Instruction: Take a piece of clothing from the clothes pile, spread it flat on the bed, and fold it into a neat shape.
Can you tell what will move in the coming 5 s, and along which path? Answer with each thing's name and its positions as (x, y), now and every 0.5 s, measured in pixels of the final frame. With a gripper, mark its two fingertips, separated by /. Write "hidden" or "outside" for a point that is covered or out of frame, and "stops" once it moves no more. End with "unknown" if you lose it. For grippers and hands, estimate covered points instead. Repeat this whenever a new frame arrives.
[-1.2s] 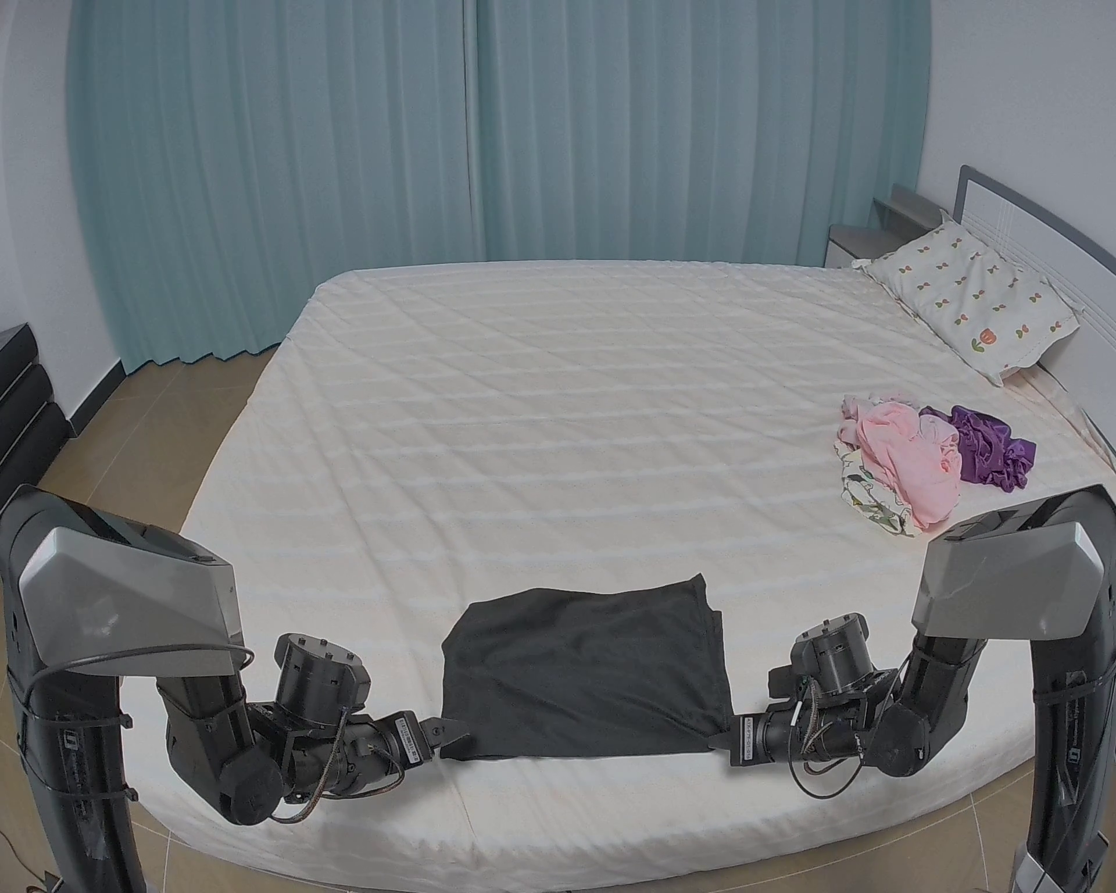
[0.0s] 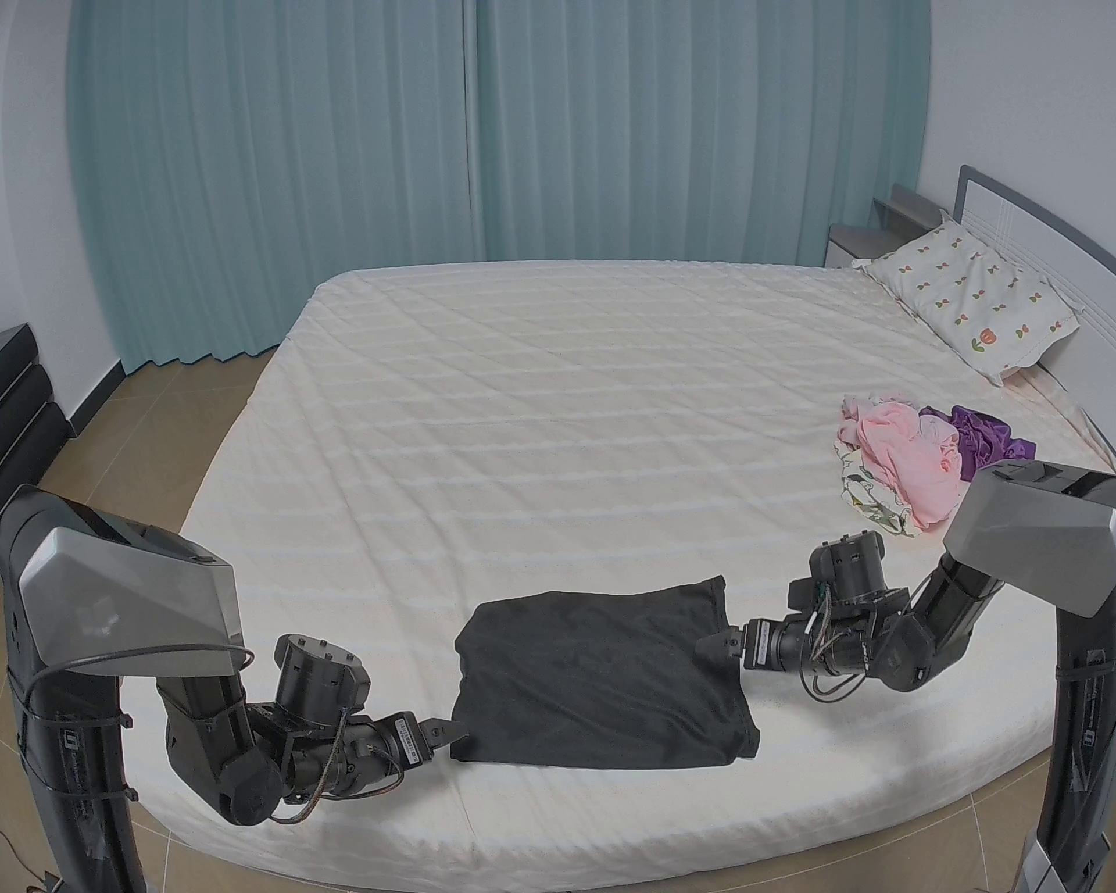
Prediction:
robot's left gripper: (395, 755)/(464, 730) (398, 751)/(466, 722) (401, 744)/(467, 711) (401, 745)/(466, 712) (389, 724)/(453, 689) (290, 624)/(361, 588) (111, 611)/(178, 581) outside/(35, 665) outside/(50, 725) (38, 730)/(114, 771) (15, 724)/(95, 757)
robot's right gripper: (700, 637)/(760, 648) (684, 581)/(742, 600) (715, 586)/(718, 587) (719, 577)/(732, 584) (737, 561)/(790, 595) (839, 525)/(894, 560) (985, 558)/(1029, 572) (1052, 705)/(1097, 674) (1040, 765)/(1100, 720) (1038, 769)/(1095, 723) (1054, 748)/(1112, 710)

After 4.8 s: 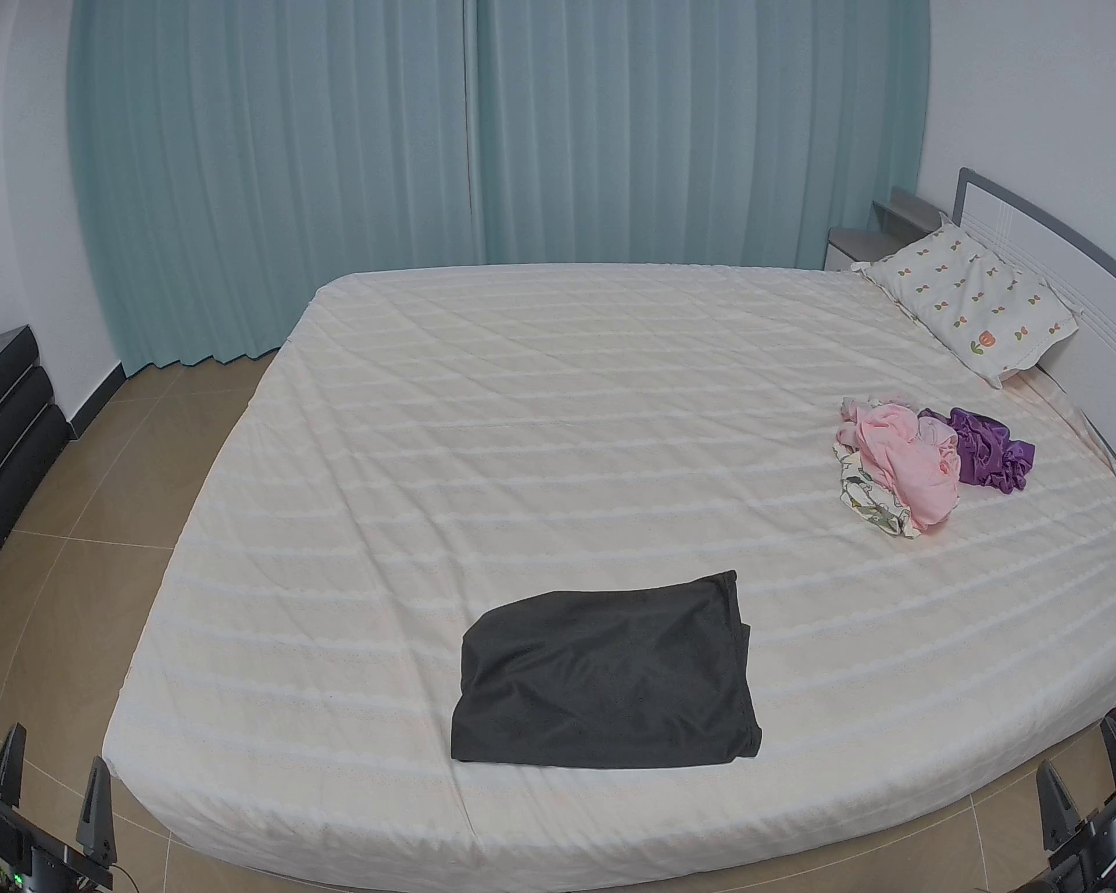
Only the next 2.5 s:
robot's left gripper: (21, 726)/(99, 759) (36, 729)/(118, 774) (64, 747)/(146, 800) stops

